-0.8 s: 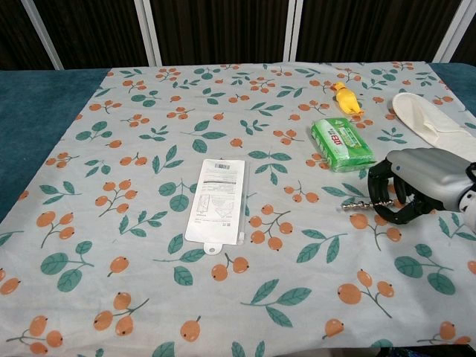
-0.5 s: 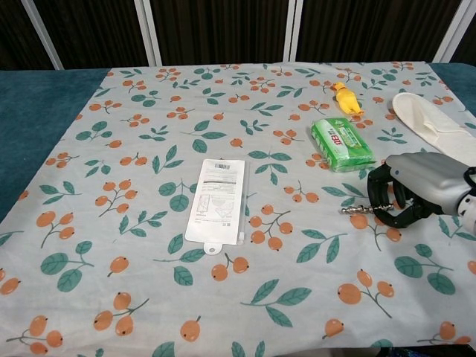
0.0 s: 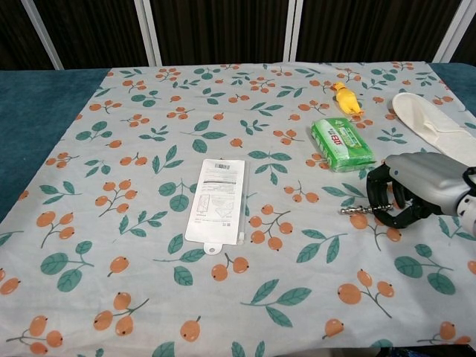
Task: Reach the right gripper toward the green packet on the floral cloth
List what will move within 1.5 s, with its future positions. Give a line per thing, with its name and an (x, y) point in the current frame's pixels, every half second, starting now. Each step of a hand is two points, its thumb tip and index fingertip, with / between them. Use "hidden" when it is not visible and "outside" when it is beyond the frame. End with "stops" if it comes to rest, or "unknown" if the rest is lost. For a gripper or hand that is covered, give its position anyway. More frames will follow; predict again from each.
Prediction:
shiny beaded metal rod: (367, 209) (365, 205) (364, 126) (362, 62)
right robot hand: (376, 213)/(374, 205) (374, 209)/(373, 202) (372, 130)/(371, 122) (371, 67)/(370, 59)

